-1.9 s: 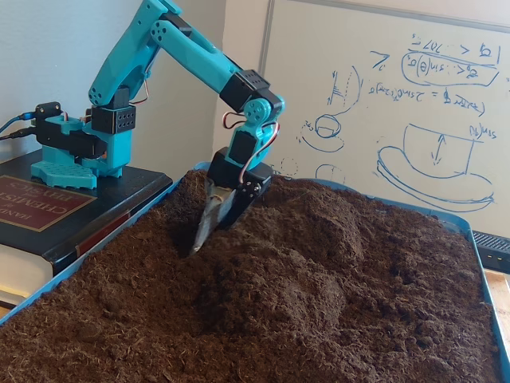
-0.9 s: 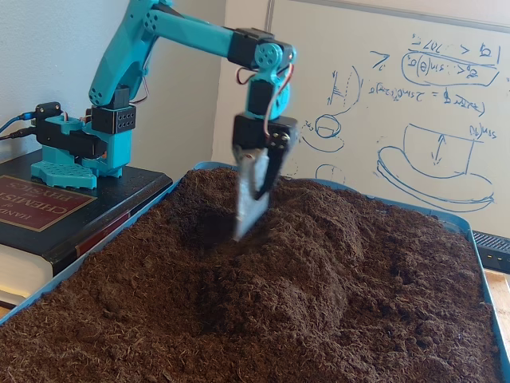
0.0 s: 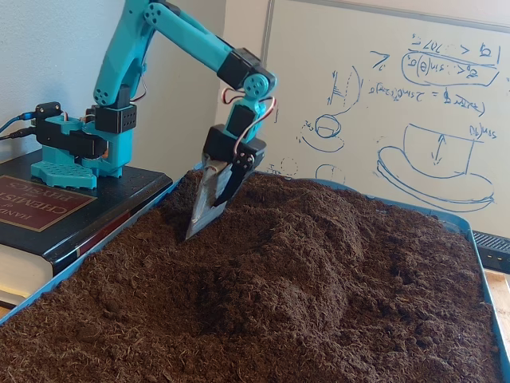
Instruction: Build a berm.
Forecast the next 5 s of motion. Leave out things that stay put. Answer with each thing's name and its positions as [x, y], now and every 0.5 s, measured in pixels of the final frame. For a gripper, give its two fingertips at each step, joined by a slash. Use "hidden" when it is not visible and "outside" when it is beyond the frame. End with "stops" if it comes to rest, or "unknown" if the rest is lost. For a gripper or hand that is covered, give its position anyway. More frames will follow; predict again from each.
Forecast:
metal scoop blade: [208, 198] [221, 204] [241, 212] [266, 206] [290, 167] [254, 166] [183, 211] [182, 230] [210, 242] [237, 233] [269, 176]
robot gripper: [214, 206]/[205, 203] [226, 214]/[218, 211] [247, 223]/[238, 219] [273, 218]/[264, 215] [298, 175]/[289, 175] [263, 173]/[254, 173] [191, 217]/[181, 215] [189, 237]/[179, 234] [219, 247]/[209, 245] [246, 240]/[237, 239] [281, 187]/[271, 187]

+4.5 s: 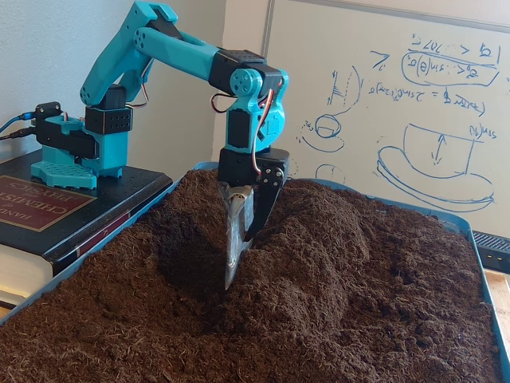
metal scoop blade: [237, 233] [269, 176] [265, 148] [261, 120] [294, 138] [336, 168] [355, 209] [359, 257] [363, 305] [333, 286] [319, 268]
brown soil mound: [298, 258] [298, 258] [298, 258] [298, 258] [298, 258] [298, 258] [298, 258] [297, 258] [296, 258] [291, 258] [287, 258]
robot gripper: [246, 240]/[237, 239] [281, 187]/[271, 187] [277, 159]/[267, 160] [273, 132]/[263, 132] [306, 147]/[297, 149] [349, 173]/[341, 177] [369, 211]/[361, 216] [373, 258]/[364, 262] [377, 304]/[368, 309] [343, 291]/[335, 293] [328, 273]/[319, 274]

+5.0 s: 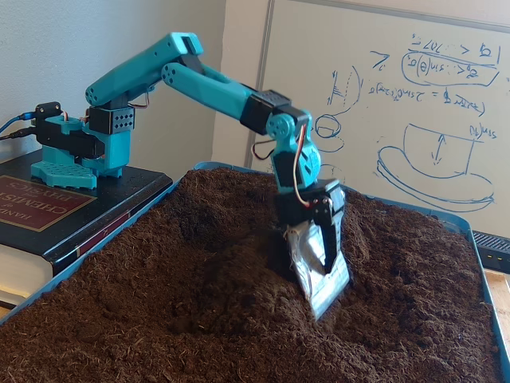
metal scoop blade: [319, 268] [378, 214] [366, 230] [354, 246] [341, 256] [323, 241] [359, 164] [263, 140] [180, 152] [170, 159] [170, 170]
robot gripper: [328, 273]/[319, 274] [394, 217]/[385, 222] [379, 233]/[371, 237] [365, 249]/[357, 252] [350, 259]/[342, 261] [331, 246]/[323, 247] [371, 168]/[363, 172] [273, 148]/[265, 149] [188, 160]/[180, 160] [179, 167]/[171, 168] [179, 178]/[171, 179]

